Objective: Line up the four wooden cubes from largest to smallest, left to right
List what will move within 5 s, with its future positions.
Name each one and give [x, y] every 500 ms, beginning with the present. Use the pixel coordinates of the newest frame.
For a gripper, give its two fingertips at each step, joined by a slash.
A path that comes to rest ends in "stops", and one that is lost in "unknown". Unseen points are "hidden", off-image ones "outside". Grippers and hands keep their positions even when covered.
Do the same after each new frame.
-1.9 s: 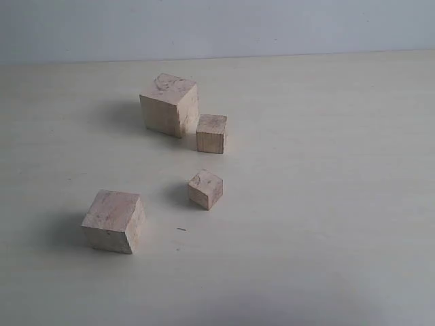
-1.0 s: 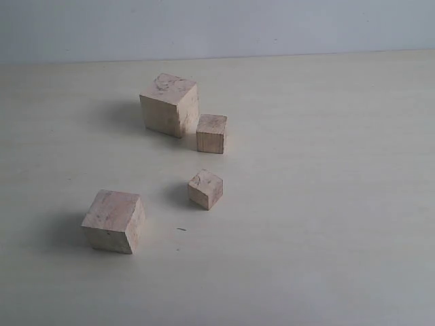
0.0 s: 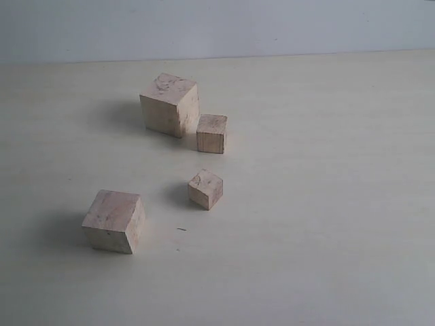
largest wooden cube: [170, 105] [170, 105] [170, 105] [170, 105] [170, 105] [171, 104] [153, 104] [144, 127] [132, 150] [138, 148] [138, 148]
robot's right gripper: outside [275, 76]/[275, 76] [203, 62]/[231, 38] [165, 79]/[203, 47] [149, 97]/[179, 60] [159, 116]/[187, 80] [147, 116]/[167, 87] [146, 140]/[152, 105] [133, 162]/[137, 124] [138, 161]/[144, 124] [139, 162]/[145, 126]

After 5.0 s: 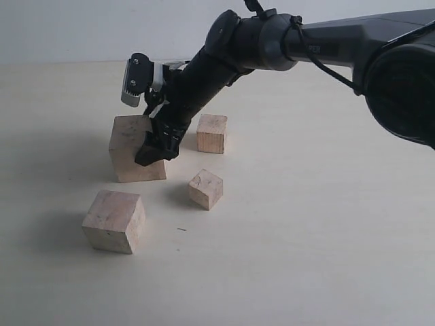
second-largest wooden cube: [114, 221] [114, 221] [114, 221] [114, 221] [116, 210] [125, 155] [134, 99] [171, 104] [189, 124] [182, 134] [180, 139]
robot's right gripper: [139, 162]/[145, 126] [123, 128]/[140, 84] [100, 167]/[116, 133] [96, 216]/[116, 174] [95, 242]/[118, 190] [107, 240]/[124, 204] [109, 153]/[127, 114] [196, 99]/[209, 69] [191, 151]/[190, 120] [186, 148]/[184, 117] [181, 156]/[181, 126]

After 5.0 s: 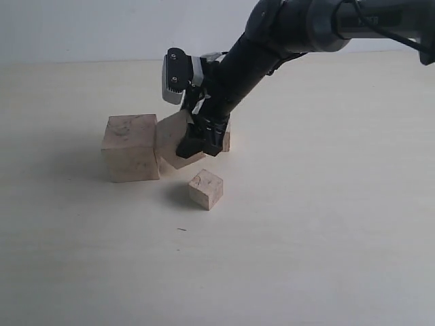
largest wooden cube: [131, 148] [131, 148] [120, 147] stops
second-largest wooden cube: [180, 139] [180, 141] [165, 130] [167, 141] [171, 147] [179, 151] [179, 151] [178, 151] [172, 150] [170, 148] [164, 149]
robot's right gripper: [181, 156]/[181, 126] [180, 157]/[180, 128] [162, 146]/[166, 116] [165, 156]/[169, 128] [165, 156]/[169, 127] [164, 140]/[172, 111] [216, 120]/[224, 109] [201, 158]/[210, 150] [191, 151]/[199, 143] [193, 150]/[201, 142] [186, 148]/[194, 140]

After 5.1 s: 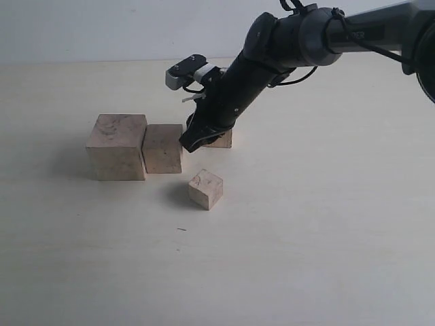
second-smallest wooden cube: [219, 129] [219, 129] [219, 129] [219, 129] [219, 129] [219, 129] [219, 129] [219, 129] [219, 129] [218, 132] [214, 139]
robot's right gripper: [186, 149]/[194, 141] [199, 94]/[210, 86] [211, 102]/[243, 85] [217, 126]/[234, 99] [207, 111]/[228, 78] [222, 117]/[237, 81] [228, 119]/[229, 82] [219, 132]/[220, 97] [212, 139]/[218, 107] [212, 134]/[216, 113] [209, 147]/[211, 126]

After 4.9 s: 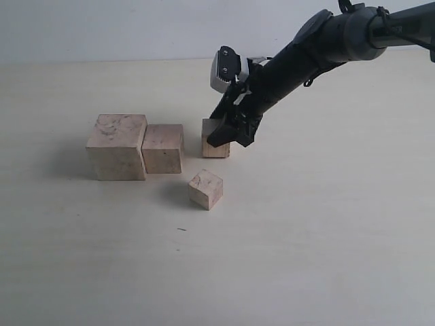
second-smallest wooden cube: [216, 138] [206, 144] [198, 147] [198, 147] [198, 147] [197, 147] stops
robot's right gripper: [210, 144]/[212, 123] [198, 156]/[201, 136] [194, 158]/[198, 137] [195, 159]/[197, 138] [192, 158]/[195, 137] [191, 158]/[194, 137] [190, 158]/[193, 137] [191, 172]/[193, 148] [191, 153]/[195, 128] [199, 134]/[209, 113] [206, 126]/[228, 122]

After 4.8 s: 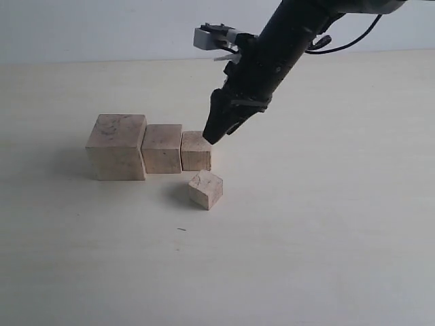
smallest wooden cube: [205, 189] [205, 189] [205, 189] [205, 189] [207, 189] hidden hidden hidden [234, 147] [228, 151] [225, 152]
robot's right gripper: [207, 140]/[223, 131] [201, 112]/[225, 100] [194, 175]/[226, 151] [199, 196]/[228, 170] [199, 206]/[227, 180] [206, 205]/[224, 188] [263, 151]/[273, 131] [255, 154]/[257, 133] [241, 161]/[242, 140] [231, 165]/[232, 145] [230, 165]/[231, 144]

